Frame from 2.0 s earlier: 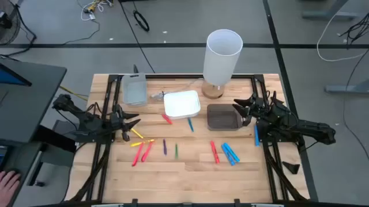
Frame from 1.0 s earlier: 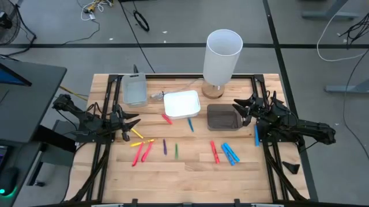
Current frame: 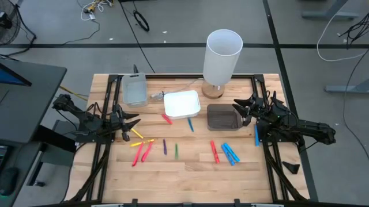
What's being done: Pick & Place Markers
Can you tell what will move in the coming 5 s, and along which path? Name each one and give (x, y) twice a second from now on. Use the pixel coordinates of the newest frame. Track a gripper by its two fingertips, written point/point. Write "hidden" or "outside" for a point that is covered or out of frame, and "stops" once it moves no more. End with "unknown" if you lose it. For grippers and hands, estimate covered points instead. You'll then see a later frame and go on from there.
robot's right gripper: (232, 104)/(234, 100) (232, 104)/(234, 100) (232, 104)/(234, 100) (232, 104)/(234, 100) (232, 104)/(234, 100) (232, 104)/(234, 100) (233, 104)/(234, 101) (235, 99)/(237, 95) (237, 95)/(239, 93) (231, 104)/(234, 102) (225, 119)/(228, 118)

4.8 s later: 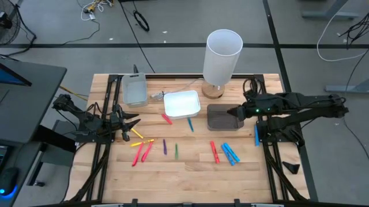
robot's right gripper: (227, 113)/(229, 111) (224, 130)/(226, 130) (222, 144)/(225, 144) (220, 146)/(224, 144) (218, 145)/(223, 143) (217, 145)/(222, 144) (217, 148)/(222, 146) (215, 153)/(220, 152) (213, 155)/(218, 154) stops

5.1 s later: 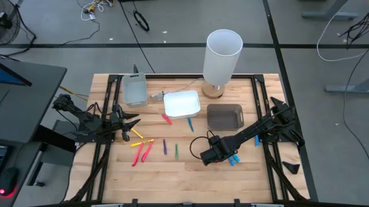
red marker: (214, 152) (214, 152) hidden (210, 146) (202, 141) (191, 135) (180, 128) (176, 125) (174, 123) (174, 123) (174, 117)
robot's left gripper: (139, 115)/(141, 119) (139, 115)/(141, 119) (139, 115)/(141, 119) (139, 115)/(141, 119) (139, 115)/(141, 119) (139, 115)/(141, 119) (139, 115)/(141, 119) (139, 115)/(141, 119) (140, 116)/(141, 120) (139, 120)/(139, 125) (144, 119)/(144, 129)
robot's right gripper: (215, 157)/(219, 155) (215, 157)/(216, 156) (214, 156)/(215, 156) (212, 152)/(213, 152) (206, 146)/(207, 144) (193, 139)/(194, 138) (181, 132)/(181, 130) (176, 129)/(176, 127) (175, 127)/(175, 125) (175, 127)/(175, 125) (174, 121)/(174, 119)

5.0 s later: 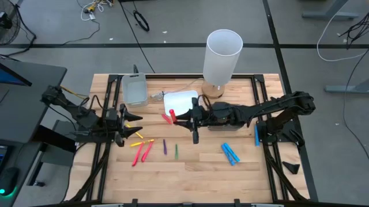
red marker: (174, 117) (178, 117) (180, 121) (180, 122) (180, 123) (181, 124) (176, 118) (160, 121) (143, 130) (131, 134) (129, 120)
robot's left gripper: (144, 119)/(144, 129) (157, 118)/(158, 129) (175, 119)/(178, 130) (183, 119)/(185, 130) (187, 121)/(188, 128) (187, 122)/(188, 126) (181, 115)/(182, 117) (164, 122)/(166, 123) (147, 132)/(149, 132) (131, 135)/(134, 135) (130, 122)/(133, 121)
robot's right gripper: (174, 121)/(174, 119) (177, 122)/(177, 120) (180, 126)/(179, 124) (180, 127)/(179, 125) (180, 129)/(180, 127) (181, 129)/(179, 125) (189, 127)/(187, 121) (192, 126)/(190, 119) stops

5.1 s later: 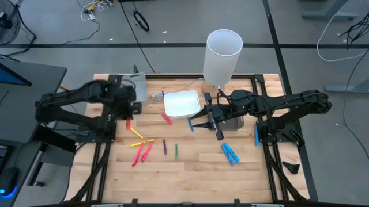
red marker: (129, 117) (128, 101) (128, 90) (128, 88) (128, 85) (130, 87) (136, 91) (139, 91) (136, 92) (136, 92) hidden
robot's left gripper: (131, 118)/(133, 117) (128, 100)/(131, 99) (129, 91)/(131, 90) (129, 87)/(131, 87) (129, 87)/(132, 86) (131, 89)/(133, 88) (131, 90)/(137, 89) (134, 84)/(140, 83) (143, 73)/(148, 74) (153, 78)/(154, 83) (160, 96)/(159, 103)

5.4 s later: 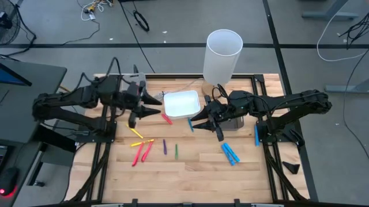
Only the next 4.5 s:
robot's left gripper: (163, 105)/(161, 112) (170, 110)/(169, 117) stops
robot's right gripper: (192, 126)/(191, 121) (194, 129)/(194, 123) (214, 135)/(216, 131) (235, 143)/(238, 140) (246, 147)/(250, 145) (246, 147)/(250, 145) (243, 148)/(247, 145) (235, 156)/(239, 153) (236, 157)/(239, 154) (233, 158)/(237, 155)

